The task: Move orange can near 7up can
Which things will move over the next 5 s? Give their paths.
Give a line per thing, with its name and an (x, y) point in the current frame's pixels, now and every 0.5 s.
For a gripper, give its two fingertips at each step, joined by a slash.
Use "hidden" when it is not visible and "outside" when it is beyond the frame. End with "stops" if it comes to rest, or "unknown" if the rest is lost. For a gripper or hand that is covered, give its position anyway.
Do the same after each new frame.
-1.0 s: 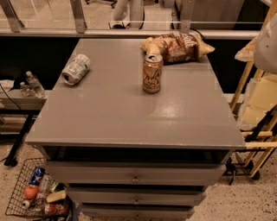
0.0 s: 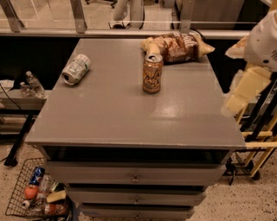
orange can: (152, 73) (152, 73) (152, 73) (152, 73) (152, 73) (151, 74) (149, 75) (148, 72) (149, 61) (141, 62) (127, 62)
robot gripper: (224, 113)/(226, 54) (198, 98)/(207, 50) (172, 84)/(187, 46) (159, 83)/(174, 48) (147, 82)/(159, 49) (143, 79)/(153, 54) (139, 77)/(148, 59) (137, 71)/(144, 58) (138, 59)/(145, 45) (130, 60)/(137, 46) (115, 61)/(123, 47)

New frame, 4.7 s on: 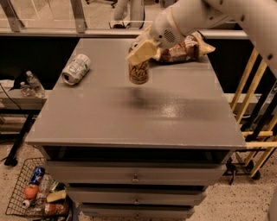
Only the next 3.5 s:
orange can: (138, 63) (122, 62) (105, 62) (93, 62) (92, 65) (90, 67) (90, 69) (90, 70)
robot gripper: (127, 61)/(135, 47) (110, 61)/(118, 47) (92, 60)/(101, 48) (80, 61)/(89, 49) (78, 63)/(87, 51) (77, 65)/(86, 53) (74, 70)/(85, 51) (73, 74)/(84, 48)

